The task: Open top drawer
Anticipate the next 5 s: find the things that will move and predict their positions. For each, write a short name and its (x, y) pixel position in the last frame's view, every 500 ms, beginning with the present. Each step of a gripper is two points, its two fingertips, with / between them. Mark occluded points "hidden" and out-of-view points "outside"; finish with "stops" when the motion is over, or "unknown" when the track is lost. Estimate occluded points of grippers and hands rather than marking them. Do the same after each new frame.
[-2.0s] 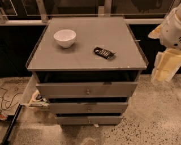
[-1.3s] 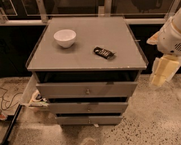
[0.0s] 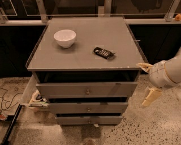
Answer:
robot gripper with yellow fingers: (137, 65)/(144, 106) (136, 64)/(144, 106) (133, 66)/(141, 108) (122, 73)/(129, 111) (115, 77)/(120, 113) (113, 77)/(118, 111) (114, 77)/(117, 109) (114, 77)/(115, 107) (113, 77)/(113, 103) (113, 79)/(111, 96) (113, 82)/(112, 92)

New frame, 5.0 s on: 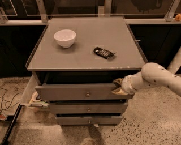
gray top drawer: (87, 70) (87, 71) (87, 72) (87, 72) (87, 72) (87, 73) (87, 75) (87, 78) (86, 80) stops
robot gripper with yellow fingers: (113, 82)/(112, 92) (113, 83)/(112, 92) (112, 83)/(112, 92) (112, 83)/(112, 93) (114, 82)/(115, 101) (116, 81)/(117, 108) (117, 84)/(116, 103) (118, 90)/(116, 101) (118, 92)/(117, 103) (119, 93)/(118, 105) (119, 93)/(118, 107)

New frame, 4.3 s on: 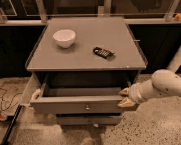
gray top drawer: (86, 81) (86, 81) (86, 81) (86, 81) (86, 82) (86, 84) (86, 86) (86, 87) (86, 89) stops
robot gripper with yellow fingers: (119, 93)/(118, 105) (119, 93)/(118, 107) (120, 93)/(119, 109) (121, 91)/(122, 117) (122, 92)/(123, 120) (122, 96)/(121, 113) (122, 100)/(121, 110) (122, 101)/(121, 111) (122, 104)/(122, 114) stops

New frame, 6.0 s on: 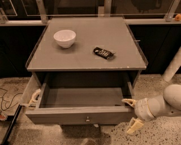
gray top drawer: (86, 90) (86, 92) (86, 96) (86, 100) (86, 100) (86, 101) (86, 102) (85, 105) (85, 107) stops
robot gripper with yellow fingers: (122, 100)/(128, 133) (120, 106)/(121, 123) (120, 112)/(120, 124) (120, 116)/(121, 129) (121, 117)/(121, 129) (121, 117)/(121, 130) (121, 119)/(123, 135) (123, 123)/(125, 139) (124, 125)/(125, 138) (124, 126)/(126, 141) (125, 120)/(131, 144)

